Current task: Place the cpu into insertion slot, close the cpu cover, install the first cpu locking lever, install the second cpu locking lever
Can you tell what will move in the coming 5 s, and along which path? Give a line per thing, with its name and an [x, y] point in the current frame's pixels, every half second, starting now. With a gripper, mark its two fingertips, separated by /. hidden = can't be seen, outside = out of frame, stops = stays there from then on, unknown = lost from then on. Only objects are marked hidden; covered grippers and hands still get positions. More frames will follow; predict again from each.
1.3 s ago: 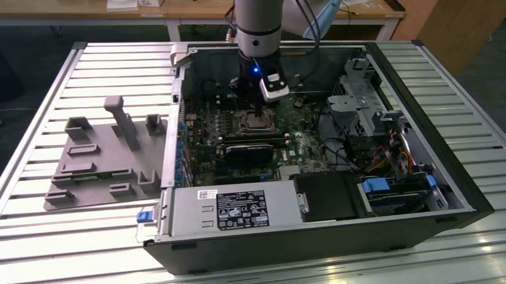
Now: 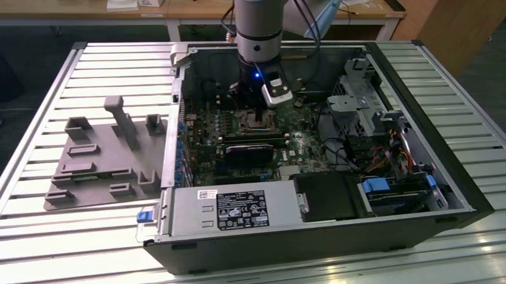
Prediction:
gripper: [259, 121]/[259, 121] [256, 121]/[256, 121] [253, 122]/[253, 122] [252, 122]/[252, 122] [251, 122]/[250, 122] [248, 123]/[248, 123] stops

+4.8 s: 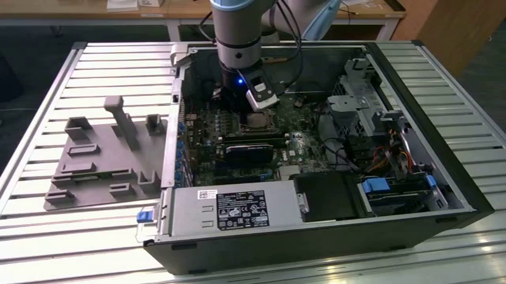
gripper: [245, 124]/[245, 124] [245, 124]/[245, 124] [245, 124]/[245, 124] [245, 123]/[245, 123] [245, 122]/[245, 122] [245, 120]/[245, 120] [245, 119]/[245, 119] [247, 119]/[247, 119] [253, 118]/[253, 118] [257, 118]/[257, 118] [258, 118]/[258, 118]

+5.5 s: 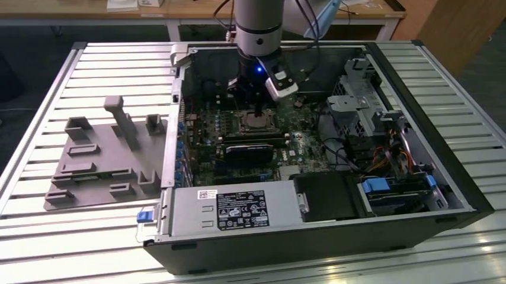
gripper: [258, 116]/[258, 116] [259, 113]/[259, 113] [259, 110]/[259, 110] [259, 110]/[259, 110] [259, 110]/[259, 110] [259, 110]/[259, 110] [254, 110]/[254, 110] [248, 111]/[248, 111] [242, 111]/[242, 111] [237, 111]/[237, 111] [233, 110]/[233, 110]

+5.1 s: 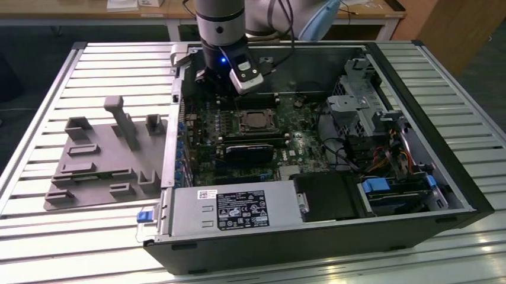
second metal CPU locking lever: [236, 103] [236, 103] [236, 103] [236, 103] [236, 103] [236, 103] [237, 102] [240, 101] [246, 102] [252, 104] [252, 104]
gripper: [233, 109]/[233, 109] [232, 106]/[232, 106] [231, 104]/[231, 104] [229, 103]/[229, 103] [229, 100]/[229, 100] [229, 99]/[229, 99] [232, 99]/[232, 99] [237, 98]/[237, 98] [241, 98]/[241, 98] stops

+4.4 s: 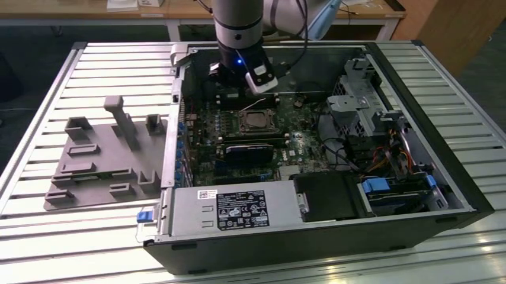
gripper: [243, 98]/[243, 98] [243, 99]/[243, 99] [244, 99]/[244, 99] [245, 99]/[245, 99] [248, 99]/[248, 99] [250, 100]/[250, 100] stops

